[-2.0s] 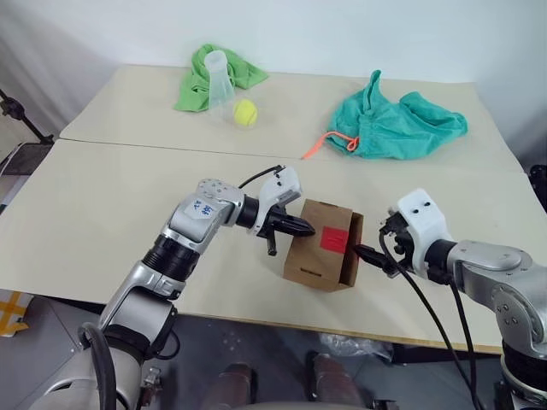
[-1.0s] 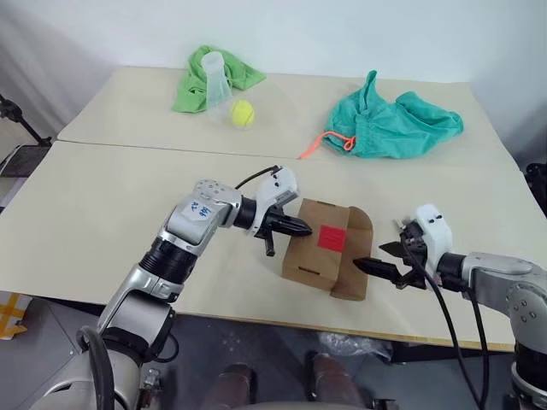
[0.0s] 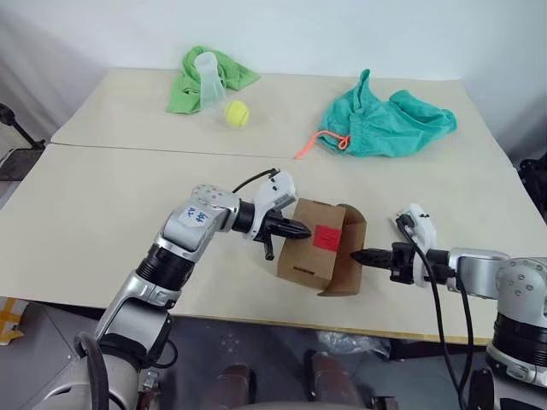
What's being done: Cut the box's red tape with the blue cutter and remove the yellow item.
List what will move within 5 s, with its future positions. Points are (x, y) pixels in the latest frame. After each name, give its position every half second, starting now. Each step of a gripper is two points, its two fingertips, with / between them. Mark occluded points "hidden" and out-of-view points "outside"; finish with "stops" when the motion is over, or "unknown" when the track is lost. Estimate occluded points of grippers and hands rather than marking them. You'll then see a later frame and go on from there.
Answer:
brown cardboard box with red tape: (322, 248) (328, 241) (350, 224) (351, 216) (345, 216) (345, 220) (358, 222) (356, 244) (346, 253) (364, 240) (364, 240)
left gripper: (311, 235)/(310, 232) (311, 232)/(310, 230) (313, 229)/(312, 227) (314, 228)/(313, 225) (320, 217)/(319, 214) (344, 207)/(342, 203) (323, 231)/(322, 228) (296, 252)/(295, 249) (294, 244)/(293, 242) (294, 241)/(293, 239) (303, 219)/(295, 189)
right gripper: (350, 255)/(352, 254) (358, 241)/(361, 239) (379, 213)/(382, 211) (373, 198)/(376, 196) (362, 191)/(366, 190) (357, 196)/(361, 194) (386, 199)/(390, 196) (407, 232)/(410, 231) (386, 255)/(395, 252) (392, 242)/(430, 229) (422, 227)/(455, 197)

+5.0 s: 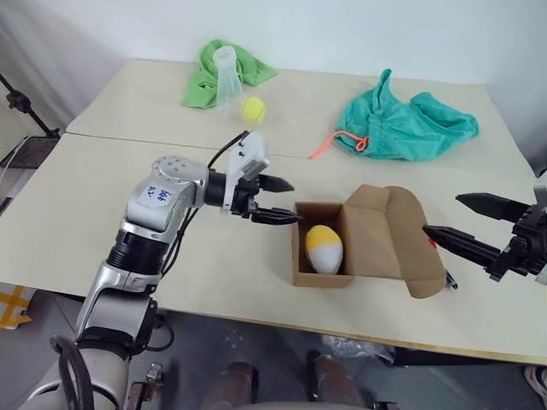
yellow and white egg-shaped plush: (324, 250) (322, 249) (320, 246) (320, 246) (320, 249) (320, 251) (320, 250) (320, 249) (340, 205) (326, 167) (256, 184)
left gripper: (303, 219)/(295, 189) (329, 270)/(330, 235) (330, 251)/(331, 238) (334, 243)/(334, 231) (337, 238)/(339, 217) (332, 252)/(335, 224) (327, 256)/(332, 231) (322, 261)/(330, 239) (348, 210)/(347, 193) (337, 170)/(328, 155) (270, 189)/(256, 170)
right gripper: (422, 227)/(455, 197) (401, 270)/(430, 231) (404, 271)/(437, 233) (405, 266)/(439, 228) (402, 265)/(435, 228) (399, 266)/(432, 231) (401, 267)/(435, 232) (403, 269)/(438, 234) (404, 261)/(437, 223) (402, 252)/(429, 211) (398, 243)/(418, 203)

